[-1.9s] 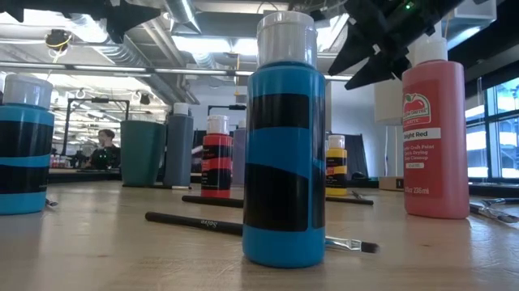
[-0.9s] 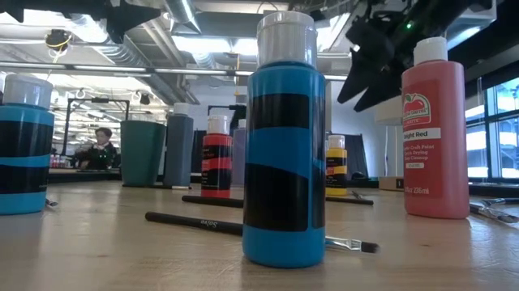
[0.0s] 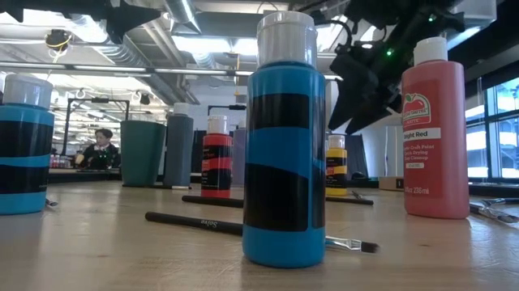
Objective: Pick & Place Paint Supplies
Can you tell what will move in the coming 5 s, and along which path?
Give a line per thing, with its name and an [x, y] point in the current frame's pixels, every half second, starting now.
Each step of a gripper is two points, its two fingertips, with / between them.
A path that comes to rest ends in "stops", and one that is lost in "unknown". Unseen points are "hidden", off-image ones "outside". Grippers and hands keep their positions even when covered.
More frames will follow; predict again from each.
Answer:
robot's right gripper: [330, 128]/[346, 133] [331, 148]/[347, 149] [331, 149]/[347, 150] [331, 149]/[347, 150] [327, 145]/[344, 145] [327, 144]/[341, 144] [327, 145]/[341, 145] [327, 154]/[340, 153] stops

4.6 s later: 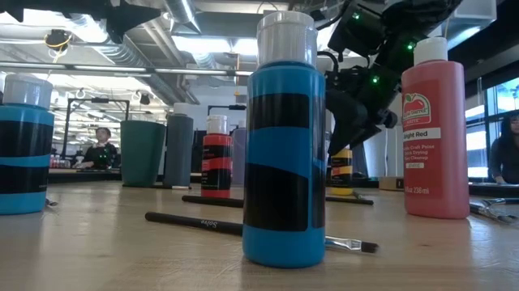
yellow paint bottle: [341, 166] [341, 166] [341, 166] [341, 166] [341, 166] [341, 166] [341, 166] [342, 165] [342, 164] [342, 163] [338, 148]
robot's left gripper: [162, 14]/outside [162, 17]/outside [161, 20]/[159, 0] [161, 23]/[159, 3] [161, 23]/[159, 3] [161, 23]/[159, 4] [161, 29]/[159, 10] stops
robot's right gripper: [331, 154]/[339, 154] [331, 154]/[339, 154] [331, 154]/[339, 154] [331, 154]/[339, 154] [331, 154]/[339, 154] [331, 154]/[339, 154] [331, 154]/[338, 154] [330, 153]/[337, 152] [330, 150]/[337, 150] [330, 150]/[337, 149] [326, 140]/[332, 139]

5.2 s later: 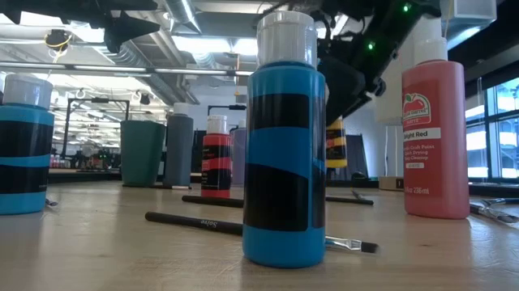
yellow paint bottle: [335, 138] hidden hidden [261, 58] [258, 59] [256, 59] [256, 58] [255, 57] [255, 57] [255, 28] hidden
robot's left gripper: [161, 29]/[158, 10] [174, 41]/[173, 23] [196, 29]/[192, 11] [227, 32]/[220, 19] [253, 49]/[251, 36] [266, 55]/[266, 41] [268, 57]/[268, 44] [268, 56]/[268, 46] [268, 55]/[268, 46] [263, 44]/[264, 36] outside
robot's right gripper: [324, 126]/[330, 125] [309, 94]/[315, 94] [292, 74]/[298, 77] [273, 50]/[277, 57] [262, 31]/[265, 40] [259, 27]/[263, 36] [259, 27]/[263, 36] [259, 27]/[263, 36] [258, 24]/[263, 36] [288, 1]/[297, 23] outside/[308, 9]

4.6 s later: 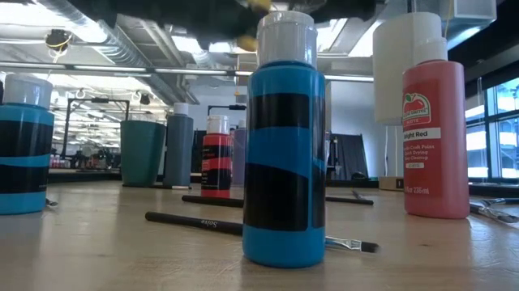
robot's left gripper: [260, 29]/[262, 21] outside outside outside outside outside outside outside outside outside outside
robot's right gripper: outside/[309, 22] outside outside outside outside outside outside outside outside outside outside

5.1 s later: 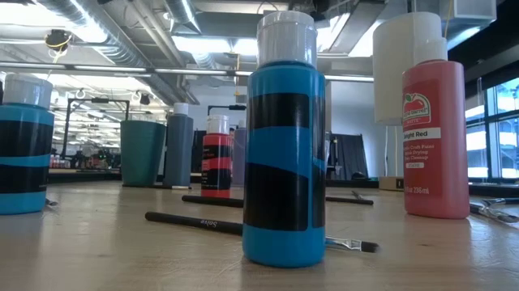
yellow paint bottle: hidden hidden hidden hidden hidden hidden [271, 0] [270, 0] [265, 1] [255, 3] [246, 22]
robot's left gripper: outside outside outside outside outside outside outside outside outside outside [253, 3]/outside
robot's right gripper: outside outside outside outside outside outside outside outside outside/[264, 1] [266, 2]/[276, 16] [293, 18]/[297, 29]

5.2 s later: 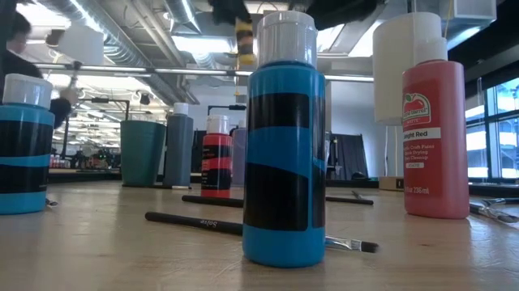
yellow paint bottle: [244, 35] [242, 91] [240, 114] [239, 125] [235, 150] [233, 160] stops
robot's left gripper: [249, 27]/[249, 21] [247, 84]/[248, 80] [245, 112]/[247, 109] [243, 117]/[245, 115] [240, 134]/[243, 132] [241, 151]/[243, 150] [241, 151]/[244, 149] [240, 151]/[243, 148] [242, 135]/[245, 133] [227, 64]/[228, 58] [187, 33]/[179, 16]
robot's right gripper: [305, 19]/[307, 31] [319, 11]/[320, 20] [321, 14]/[322, 22] [321, 13]/[321, 22] [321, 14]/[321, 22] [319, 18]/[320, 26] [319, 27]/[321, 33] [319, 27]/[321, 33] [320, 27]/[321, 33] [321, 28]/[321, 33] [332, 44]/[331, 45]

